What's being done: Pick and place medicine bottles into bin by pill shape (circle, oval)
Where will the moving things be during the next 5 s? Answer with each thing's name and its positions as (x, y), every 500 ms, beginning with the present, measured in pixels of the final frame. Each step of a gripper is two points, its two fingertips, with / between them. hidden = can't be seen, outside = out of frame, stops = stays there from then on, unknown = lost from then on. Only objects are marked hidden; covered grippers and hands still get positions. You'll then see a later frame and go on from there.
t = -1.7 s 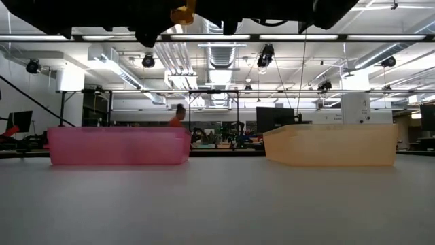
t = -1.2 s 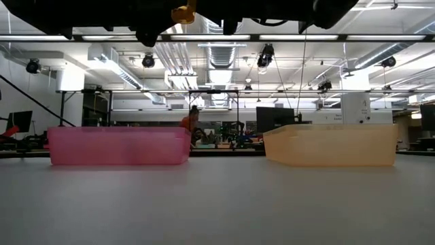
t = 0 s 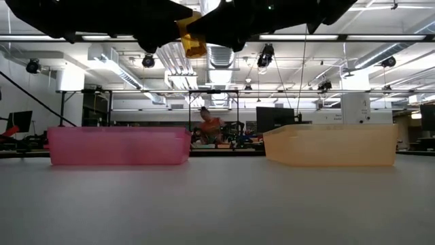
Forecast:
amber medicine bottle: (192, 35) (190, 41) (179, 55) (141, 93) (127, 104) (114, 115) (105, 122) hidden hidden hidden hidden
robot's left gripper: (192, 26)/(189, 12) (191, 24)/(190, 14) (183, 40)/(184, 33) (138, 75)/(141, 71) (111, 99)/(115, 98) (107, 106)/(113, 105) (100, 118)/(107, 118) (103, 122)/(111, 121) (107, 125)/(117, 122) (106, 130)/(119, 129) (110, 125)/(123, 124)
robot's right gripper: (188, 27)/(191, 32) (187, 26)/(191, 32) (198, 24)/(203, 34) (204, 38)/(210, 47) (203, 42)/(209, 50) stops

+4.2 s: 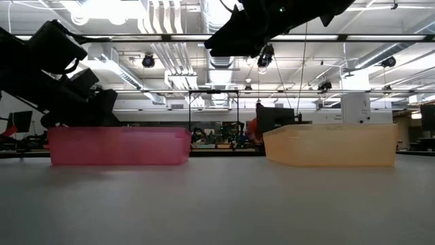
robot's left gripper: (106, 127)/(117, 126) (106, 131)/(119, 130) (115, 115)/(127, 114) (137, 71)/(146, 66) (162, 8)/outside (164, 8)/outside (164, 8)/outside (164, 8)/outside (164, 7)/outside (164, 7)/outside (163, 1)/outside
robot's right gripper: (204, 44)/(209, 50) (204, 44)/(209, 51) (208, 41)/(213, 49) (263, 37)/(263, 61) outside outside outside outside outside outside outside

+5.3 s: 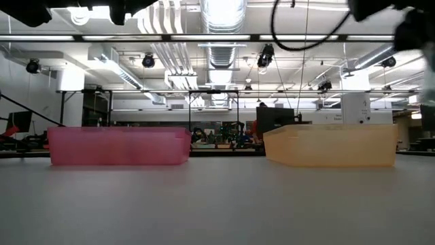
clear medicine bottle: (431, 75) (313, 42) (314, 74) (315, 106) hidden hidden hidden hidden hidden hidden hidden
robot's right gripper: outside (313, 35)/(314, 42) (308, 60)/(311, 63) (310, 97)/(312, 98) (311, 121)/(312, 122) (314, 133)/(315, 134) (316, 143)/(316, 143) (315, 144)/(316, 144) (317, 147)/(318, 147) (315, 137)/(317, 137) (293, 64)/(296, 68)

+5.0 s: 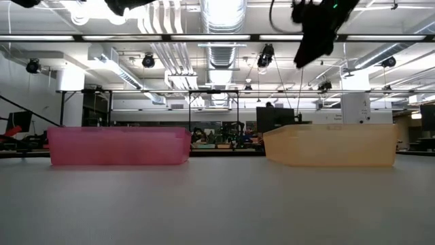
robot's left gripper: outside (130, 9)/(125, 0) (106, 17)/(100, 9) (107, 32)/(104, 28) (107, 44)/(106, 43) stops
robot's right gripper: (293, 64)/(296, 68) (315, 26)/(312, 31) (344, 20)/(339, 23) (351, 22)/(344, 24) (352, 28)/(342, 37) stops

